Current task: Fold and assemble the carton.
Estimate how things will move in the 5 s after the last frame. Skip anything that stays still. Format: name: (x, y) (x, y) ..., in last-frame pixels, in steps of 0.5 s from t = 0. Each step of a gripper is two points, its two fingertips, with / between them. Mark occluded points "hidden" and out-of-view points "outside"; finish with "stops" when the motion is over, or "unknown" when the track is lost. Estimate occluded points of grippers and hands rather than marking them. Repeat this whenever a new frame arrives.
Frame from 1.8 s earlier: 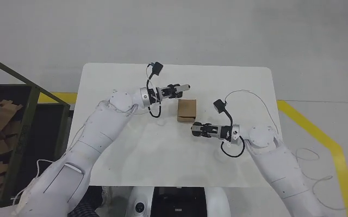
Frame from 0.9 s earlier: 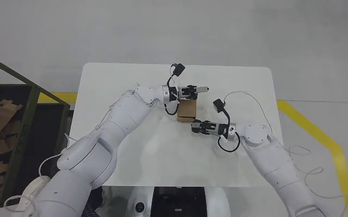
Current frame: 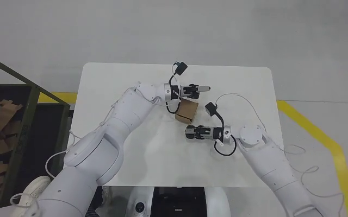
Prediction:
robot's left gripper: (199, 92)/(210, 88) (199, 94)/(209, 89) (199, 93)/(209, 89) (198, 92)/(208, 87) (197, 94)/(209, 86) (196, 90)/(207, 79) (179, 79)/(186, 63) (175, 87)/(179, 70) (177, 93)/(177, 74) (178, 98)/(177, 78) (175, 86)/(174, 67)
robot's right gripper: (185, 131)/(185, 131) (187, 128)/(187, 128) (187, 129)/(188, 130) (185, 125)/(185, 125) (183, 123)/(183, 123) (178, 124)/(179, 124) (191, 117)/(191, 117) (193, 118)/(193, 118) (193, 109)/(193, 109) (193, 104)/(193, 104) (193, 109)/(193, 109)

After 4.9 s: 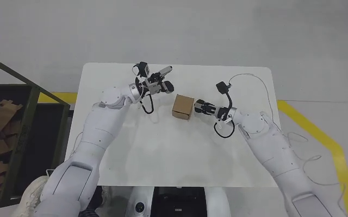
small brown cardboard carton: (183, 107) (183, 109) (182, 110) (182, 112) (181, 112) stops
robot's left gripper: (173, 86)/(171, 67) (178, 89)/(180, 69) (177, 96)/(178, 77) (173, 96)/(173, 77) (178, 93)/(177, 74) (181, 93)/(181, 76) (179, 91)/(179, 74) (184, 91)/(185, 74) (187, 94)/(188, 77) (178, 80)/(175, 63) (157, 69)/(149, 52)
robot's right gripper: (194, 104)/(194, 104) (182, 128)/(183, 128) (194, 112)/(194, 112) (196, 109)/(196, 109) (193, 108)/(194, 108) (193, 107)/(193, 107) (200, 110)/(200, 110) (191, 117)/(192, 117) (189, 114)/(189, 114) (202, 105)/(202, 105) (232, 82)/(232, 82)

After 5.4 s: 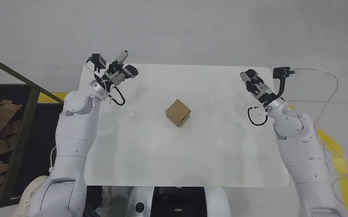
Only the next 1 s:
robot's left gripper: (136, 69)/(126, 51) (131, 71)/(119, 52) (131, 71)/(119, 52)
robot's right gripper: (241, 73)/(245, 72) (237, 75)/(255, 71) (237, 75)/(255, 71)

